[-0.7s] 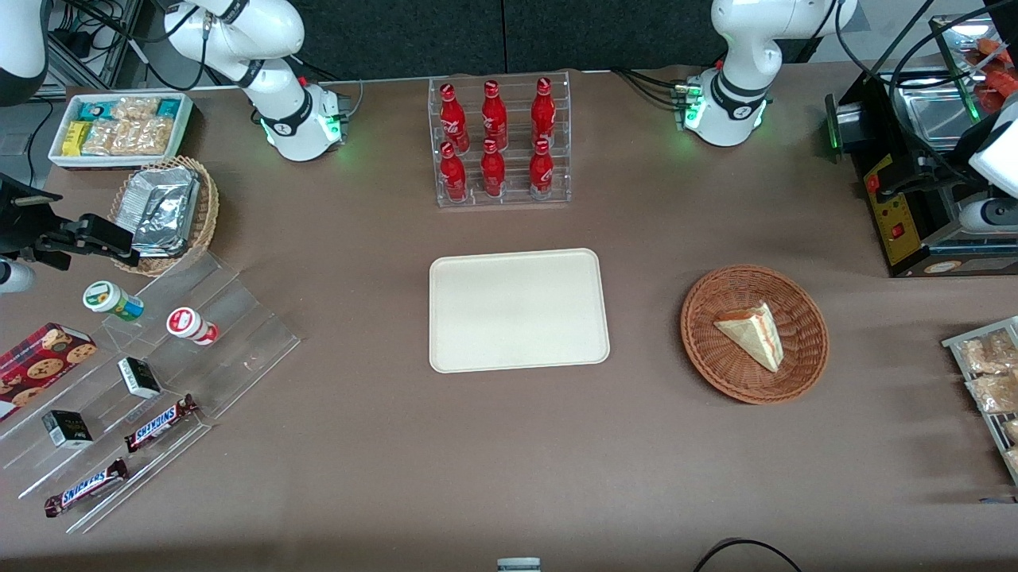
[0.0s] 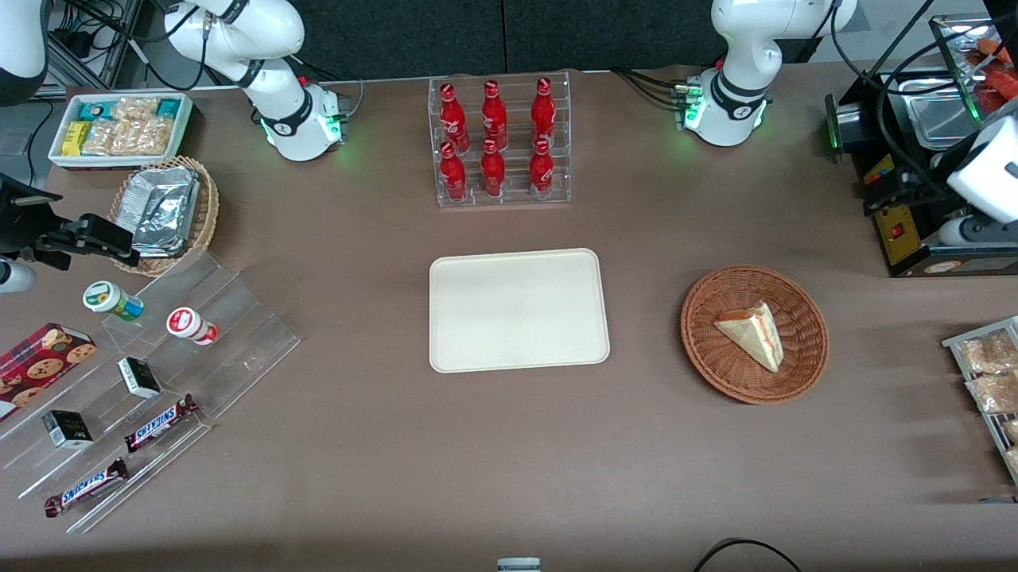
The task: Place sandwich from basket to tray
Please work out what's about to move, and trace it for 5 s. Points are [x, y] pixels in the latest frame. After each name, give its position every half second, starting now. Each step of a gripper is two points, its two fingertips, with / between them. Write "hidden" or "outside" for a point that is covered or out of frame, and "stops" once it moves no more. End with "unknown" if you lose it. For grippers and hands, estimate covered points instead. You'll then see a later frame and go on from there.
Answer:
triangular sandwich: [752, 335] [752, 335] [752, 335] [752, 335] [752, 335] [751, 335] [746, 335] [742, 335] [667, 332] [586, 329] [548, 322]
right gripper: [864, 191]/[867, 211] [824, 238]/[829, 254] [784, 286]/[791, 297] [758, 310]/[768, 319] [746, 318]/[760, 325] [742, 319]/[760, 326] [738, 317]/[757, 327] [734, 315]/[754, 327] [658, 320]/[679, 327] [575, 325]/[597, 326] [536, 320]/[559, 320]

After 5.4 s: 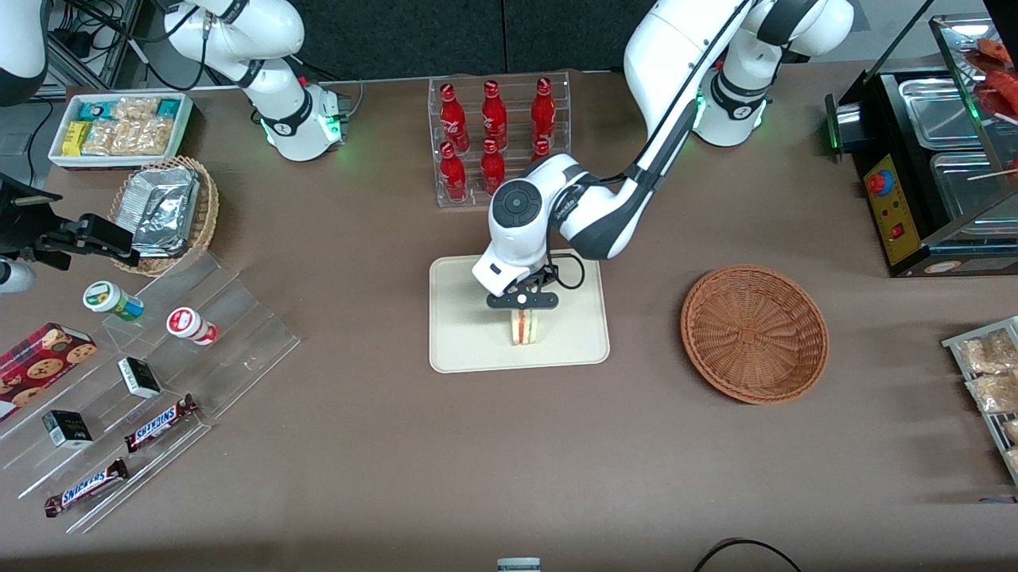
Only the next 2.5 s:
right gripper: [512, 315]/[534, 315] [506, 310]/[531, 310] [503, 308]/[531, 308] [571, 284]/[592, 291] [645, 258]/[656, 272] [698, 240]/[703, 259]

